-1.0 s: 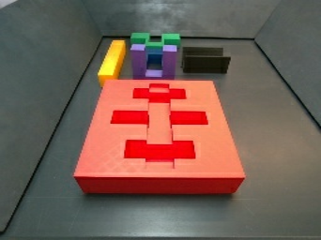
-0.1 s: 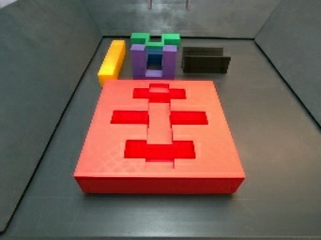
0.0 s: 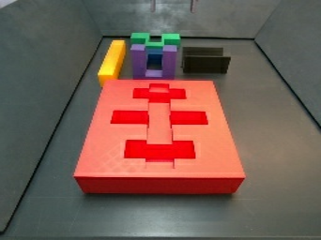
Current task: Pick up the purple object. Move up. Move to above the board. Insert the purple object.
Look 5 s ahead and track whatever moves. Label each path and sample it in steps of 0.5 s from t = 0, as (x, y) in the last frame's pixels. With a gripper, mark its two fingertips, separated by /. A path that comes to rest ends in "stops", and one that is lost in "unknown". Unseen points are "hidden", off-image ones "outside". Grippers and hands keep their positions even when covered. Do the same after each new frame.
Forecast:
purple U-shaped block: (154, 67) (154, 67) (154, 67) (154, 67) (154, 67) (153, 66) (154, 65) (155, 66) (156, 64) (156, 36) (154, 10)
gripper: (190, 9)/(153, 8) (206, 27)/(169, 25) (200, 38)/(162, 36) (197, 46)/(160, 44) (189, 52)/(153, 49) (180, 60)/(158, 58) (178, 58)/(162, 57) (179, 61)/(163, 60) (179, 62)/(163, 60) (182, 41)/(165, 40) outside

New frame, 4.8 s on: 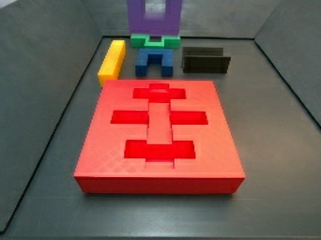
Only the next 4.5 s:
purple U-shaped block: (154, 10) hidden hidden (154, 4) (173, 41) (183, 77) (174, 100) (164, 123) (159, 127) (157, 131)
gripper: outside outside outside outside (228, 14)/(190, 18) (245, 67)/(208, 70) (224, 90)/(193, 92) (207, 113)/(176, 115) (203, 110)/(174, 111) (198, 119)/(169, 120)

